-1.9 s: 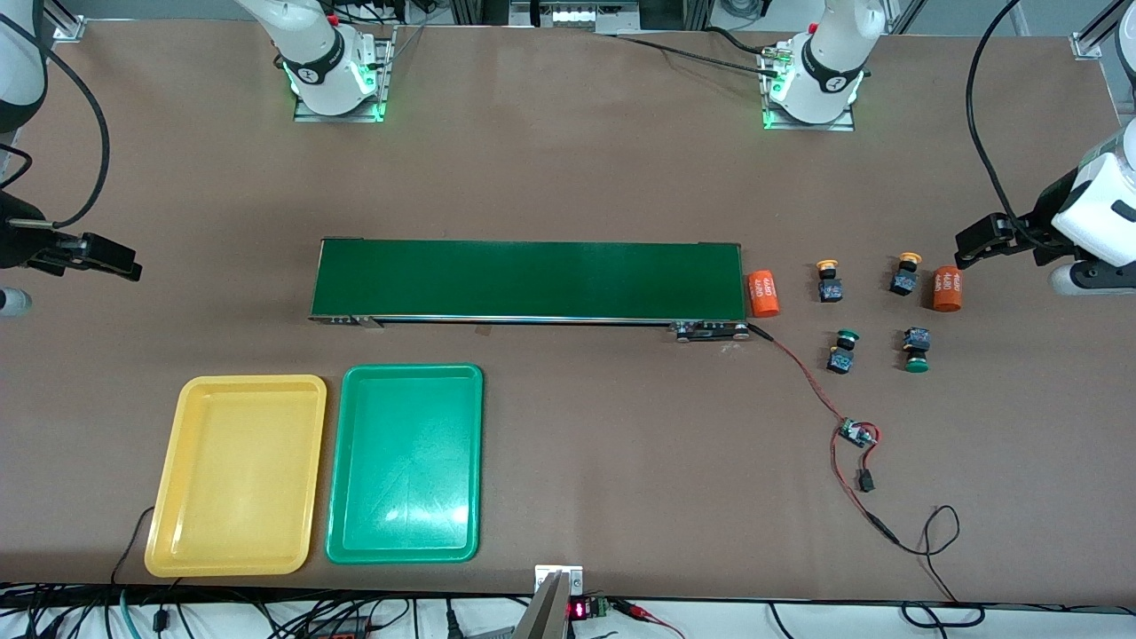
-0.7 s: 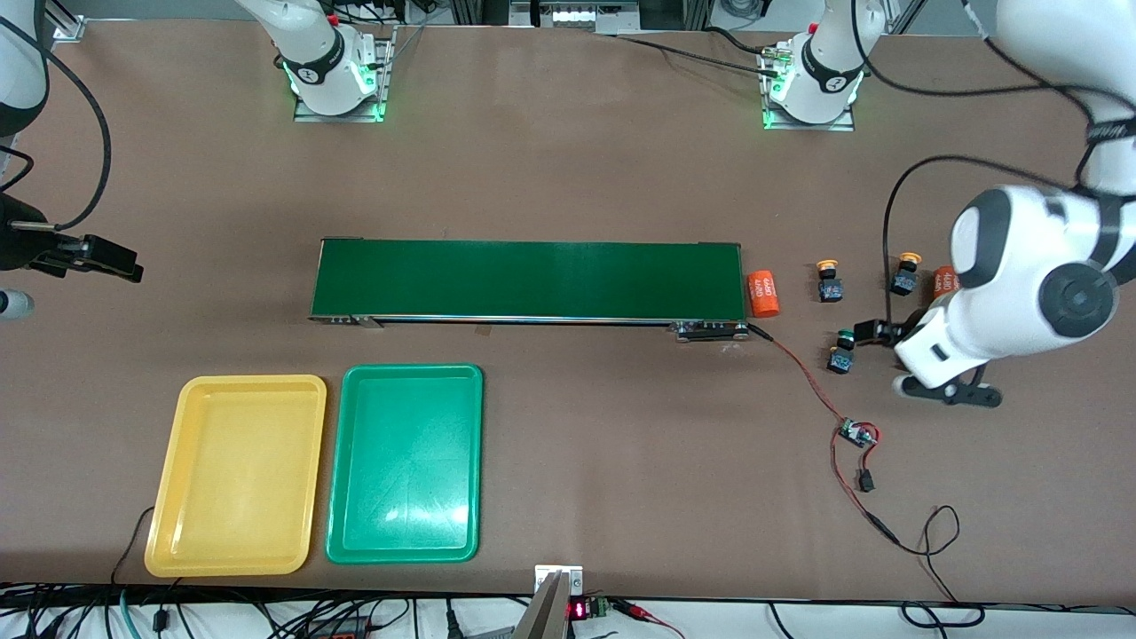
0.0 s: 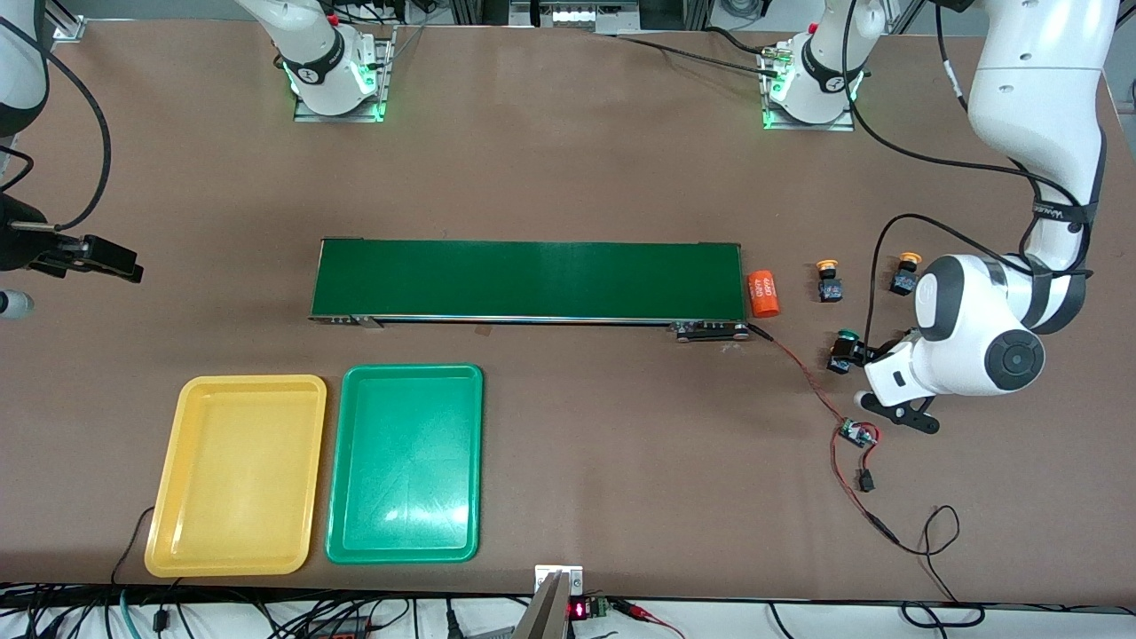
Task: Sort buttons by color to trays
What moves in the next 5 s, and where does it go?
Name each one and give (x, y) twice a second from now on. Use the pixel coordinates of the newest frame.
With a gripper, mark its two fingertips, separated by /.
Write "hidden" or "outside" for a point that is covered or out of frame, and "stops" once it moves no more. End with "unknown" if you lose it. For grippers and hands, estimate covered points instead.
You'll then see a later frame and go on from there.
green push button: (841, 351) (841, 351) (841, 351) hidden hidden hidden (685, 272) (685, 273) (683, 275) (674, 275) (664, 275)
robot's left gripper: (836, 355)/(881, 373) (823, 347)/(864, 364) (818, 343)/(852, 360) (825, 349)/(843, 359) (767, 311)/(787, 321) (687, 259)/(710, 263) (681, 272)/(702, 273) (679, 276)/(701, 277) (684, 288)/(731, 288) (844, 333)/(891, 327) (904, 330)/(952, 335)
robot's right gripper: (68, 271)/(138, 276) (68, 271)/(138, 276) (71, 273)/(140, 277) (70, 273)/(139, 277) (70, 273)/(139, 277) (69, 273)/(139, 277) (69, 275)/(139, 275) (76, 275)/(145, 274) (90, 273)/(157, 273) (110, 250)/(174, 250) (160, 212)/(218, 214)

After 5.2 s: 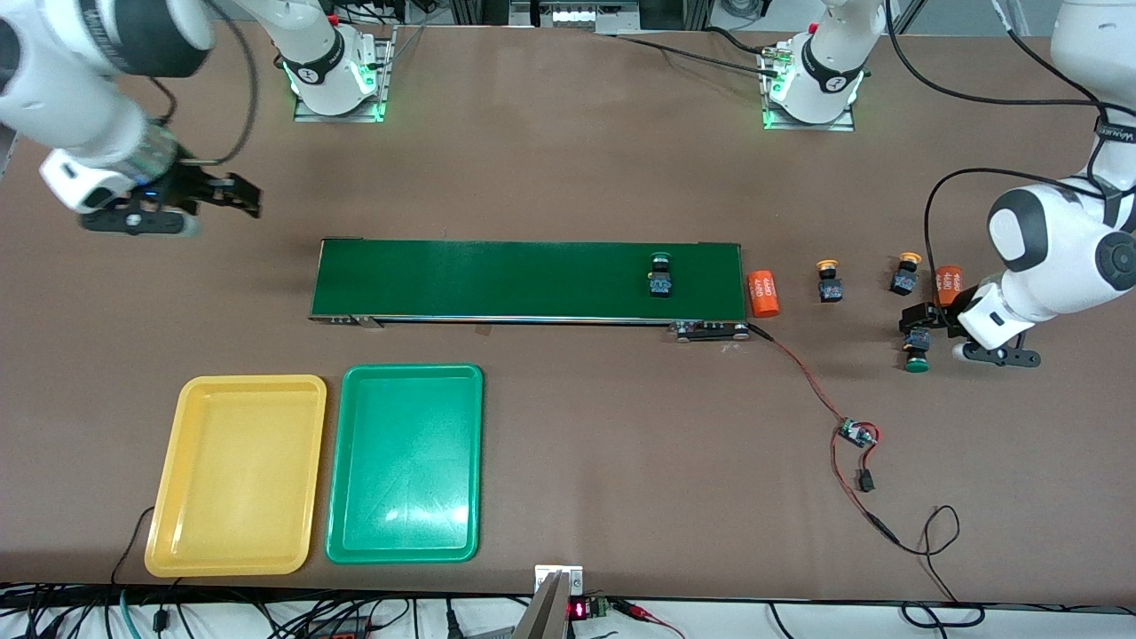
green push button: (660, 275) (650, 275) (639, 275) (627, 275) (615, 275) (603, 275) (592, 275) (581, 275) (570, 275) (559, 275) (549, 275)
green push button: (916, 350) (916, 350) (916, 350) (916, 350) (913, 347) (834, 310) hidden hidden hidden (671, 275) (664, 275)
robot's left gripper: (902, 328)/(947, 334) (893, 339)/(936, 349) (889, 335)/(930, 349) (893, 334)/(924, 346) (902, 337)/(920, 344) (838, 307)/(859, 315) (718, 271)/(739, 275) (681, 265)/(701, 267) (671, 267)/(706, 270) (750, 293)/(798, 293) (765, 292)/(810, 294)
robot's right gripper: (197, 211)/(254, 214) (284, 232)/(339, 235) (308, 240)/(362, 241) (320, 243)/(374, 242) (329, 238)/(382, 242) (334, 237)/(387, 241) (337, 237)/(390, 241) (345, 236)/(397, 240) (375, 248)/(427, 252) (419, 266)/(468, 271) (445, 263)/(494, 268)

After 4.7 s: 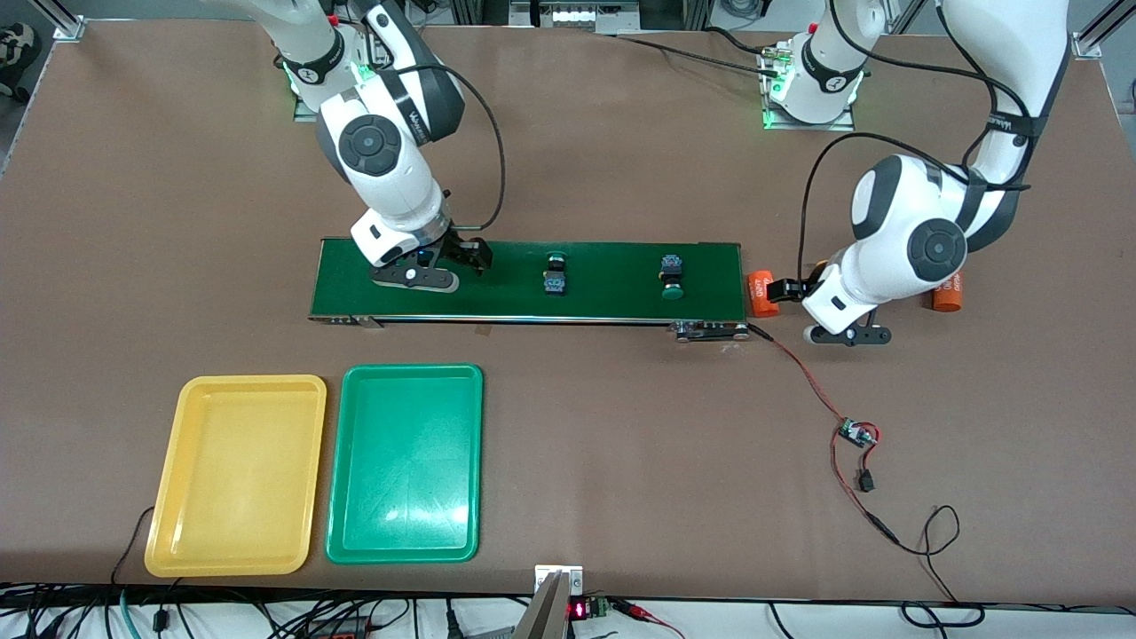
green push button: (556, 275) (545, 275) (534, 275) (523, 275) (513, 274) (503, 273) (496, 279) (448, 320) (366, 401) (367, 435) (380, 445)
green push button: (671, 275) (661, 275) (651, 275) (640, 275) (629, 275) (619, 275) (609, 275) (599, 275) (589, 275) (579, 275) (567, 275)
orange cylinder: (761, 293) (761, 293) (761, 293) (768, 296) (777, 299) (785, 303) (739, 287) (705, 281) (700, 277) (690, 277) (677, 277)
robot's left gripper: (771, 298)/(818, 298) (763, 292)/(808, 293) (757, 294)/(800, 295) (751, 294)/(793, 295) (757, 288)/(782, 289) (771, 298)/(794, 302) (722, 275)/(741, 293) (700, 267)/(706, 292) (705, 271)/(705, 295) (700, 258)/(703, 299) (800, 300)/(825, 346)
robot's right gripper: (427, 267)/(476, 272) (449, 264)/(498, 268) (463, 265)/(512, 270) (474, 264)/(522, 268) (485, 265)/(532, 268) (490, 278)/(525, 280) (490, 288)/(511, 289) (448, 333)/(471, 334) (367, 410)/(391, 408) (351, 450)/(373, 448) (350, 449)/(385, 445)

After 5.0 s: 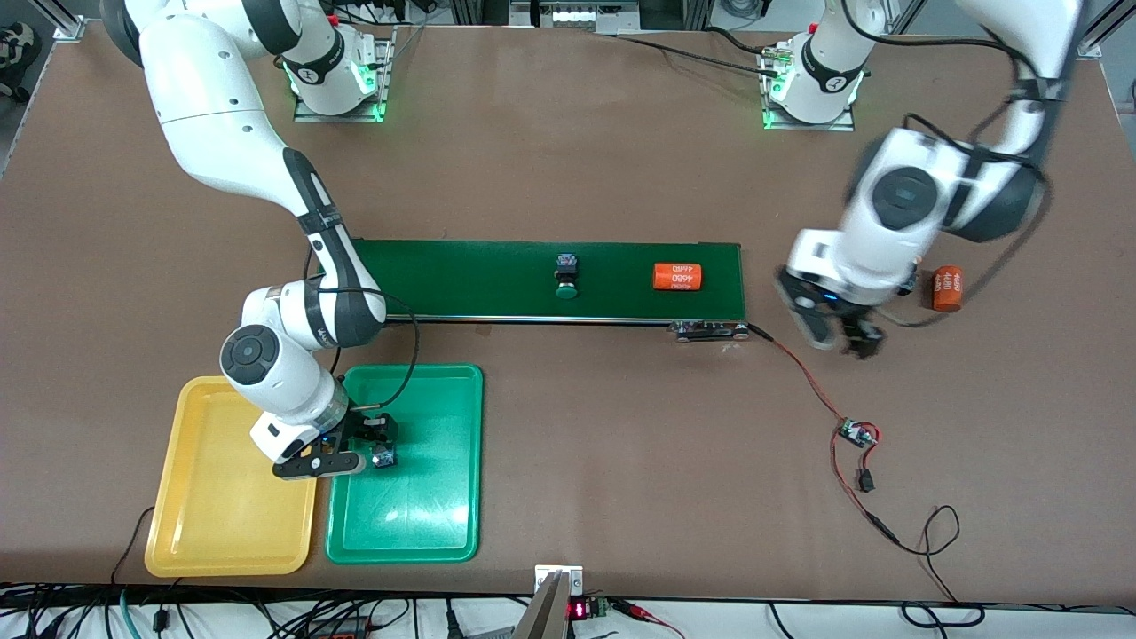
green push button: (566, 275) (554, 275) (544, 275) (533, 275) (523, 275) (512, 275) (501, 275) (490, 275) (479, 275) (469, 275) (458, 275)
orange cylinder: (676, 277) (666, 275) (656, 275) (645, 275) (634, 275) (623, 275) (611, 275) (600, 275) (589, 275) (579, 275) (568, 275)
orange cylinder: (946, 288) (946, 288) (946, 288) (946, 288) (946, 288) (955, 293) (888, 294) (790, 287) (714, 276) (694, 271) (684, 270)
robot's left gripper: (812, 304)/(841, 349) (901, 313)/(952, 337) (943, 301)/(992, 311) (940, 288)/(984, 298) (929, 290)/(971, 298) (939, 285)/(961, 290) (898, 300)/(922, 315) (748, 261)/(758, 286) (713, 269)/(712, 293) (696, 260)/(693, 284) (694, 254)/(692, 291)
robot's right gripper: (347, 449)/(386, 445) (312, 439)/(363, 437) (211, 364)/(271, 362) (194, 322)/(255, 319) (268, 277)/(324, 278) (378, 251)/(428, 253) (417, 252)/(465, 256) (423, 260)/(470, 261) stops

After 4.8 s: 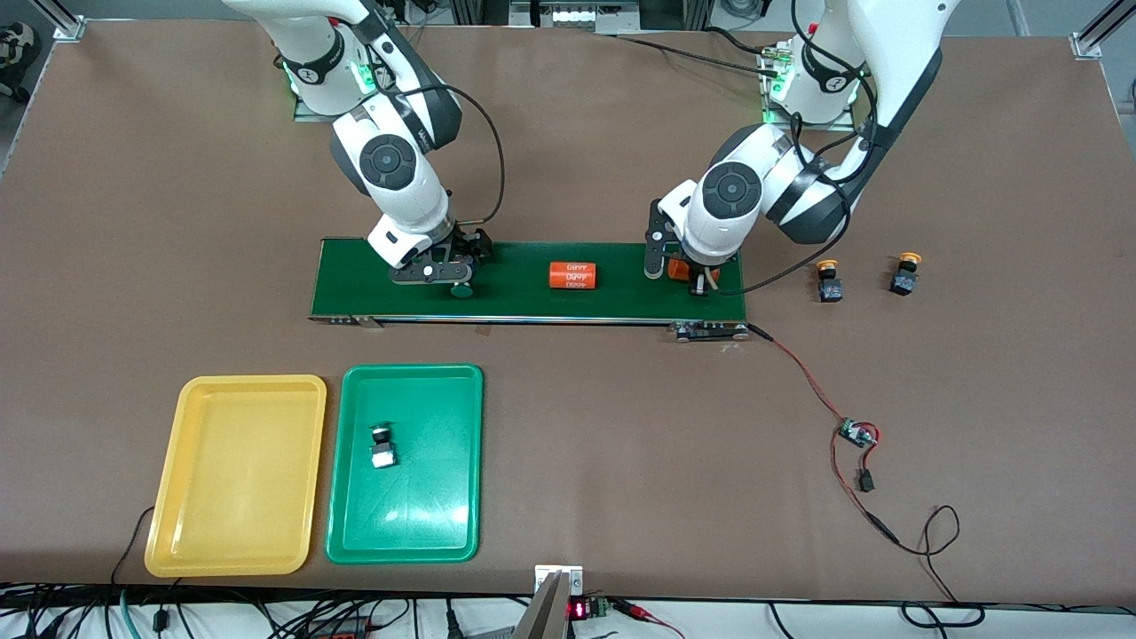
green push button: (461, 275) (451, 275) (410, 306) (349, 356) (354, 389) (391, 413) (408, 416) (411, 421) stops
orange cylinder: (572, 275) (561, 275) (551, 275) (541, 275) (532, 274) (523, 273) (513, 273) (504, 273) (494, 273) (485, 273) (475, 273)
orange cylinder: (689, 270) (675, 271) (665, 274) (655, 275) (645, 274) (637, 273) (628, 273) (619, 273) (609, 273) (599, 273) (589, 273)
yellow push button: (829, 280) (829, 280) (829, 280) (829, 280) (829, 280) (829, 280) (828, 282) (819, 285) (789, 286) (744, 280) (701, 275)
robot's left gripper: (694, 258)/(692, 284) (722, 277)/(728, 325) (838, 315)/(873, 357) (841, 302)/(888, 316) (818, 287)/(861, 290) (808, 279)/(850, 281) (809, 275)/(834, 277) (817, 286)/(833, 287) (763, 275)/(780, 280) (703, 265)/(720, 268) (693, 273)/(713, 275)
robot's right gripper: (430, 261)/(476, 260) (434, 268)/(463, 265) (410, 295)/(431, 292) (318, 350)/(342, 346) (340, 401)/(363, 397) (377, 416)/(398, 411) (393, 416)/(413, 412) (392, 419)/(423, 414) (371, 422)/(420, 414) (334, 383)/(386, 378) (274, 306)/(330, 304)

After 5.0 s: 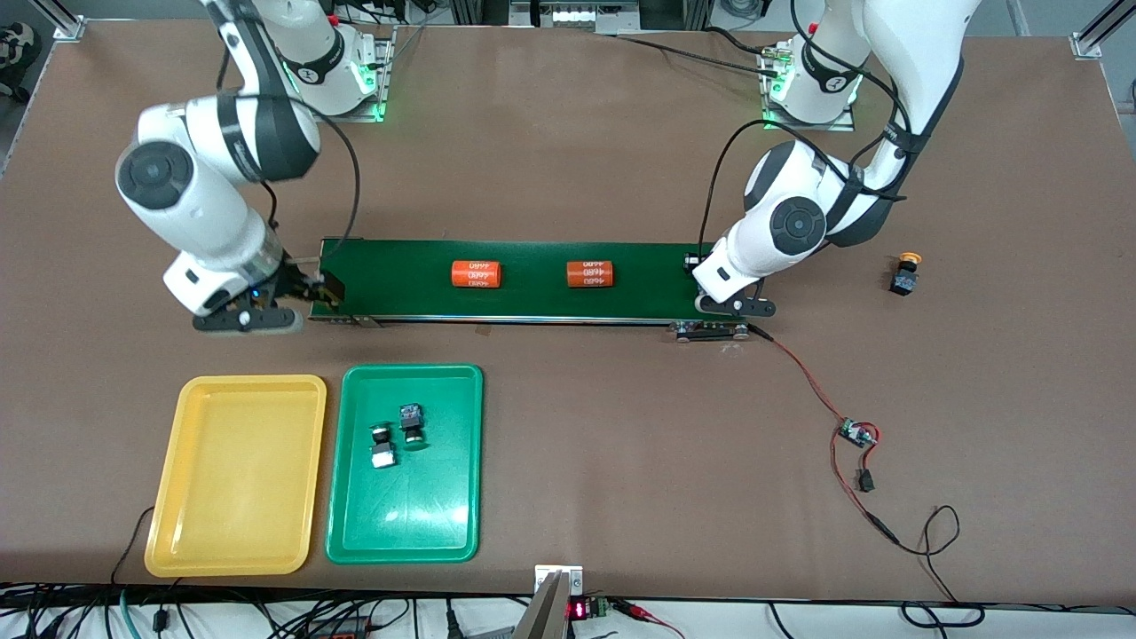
orange cylinder: (476, 273) (466, 273) (455, 273) (446, 273) (436, 273) (426, 272) (416, 272) (405, 272) (395, 272) (385, 272) (375, 272)
orange cylinder: (589, 273) (579, 273) (569, 273) (559, 273) (549, 273) (539, 273) (529, 273) (519, 273) (509, 272) (498, 272) (488, 272)
yellow push button: (701, 275) (696, 277) (686, 277) (676, 277) (667, 277) (657, 277) (648, 277) (636, 277) (626, 277) (616, 277) (605, 277)
yellow push button: (905, 273) (905, 273) (905, 273) (905, 273) (905, 273) (905, 273) (905, 273) (905, 276) (895, 283) (840, 279) (769, 270)
robot's left gripper: (694, 272)/(713, 274) (705, 269)/(754, 272) (846, 295)/(897, 293) (904, 280)/(951, 286) (890, 269)/(935, 280) (883, 272)/(926, 282) (880, 267)/(920, 277) (890, 270)/(912, 276) (896, 288)/(916, 295) (803, 268)/(825, 273) (725, 253)/(747, 254)

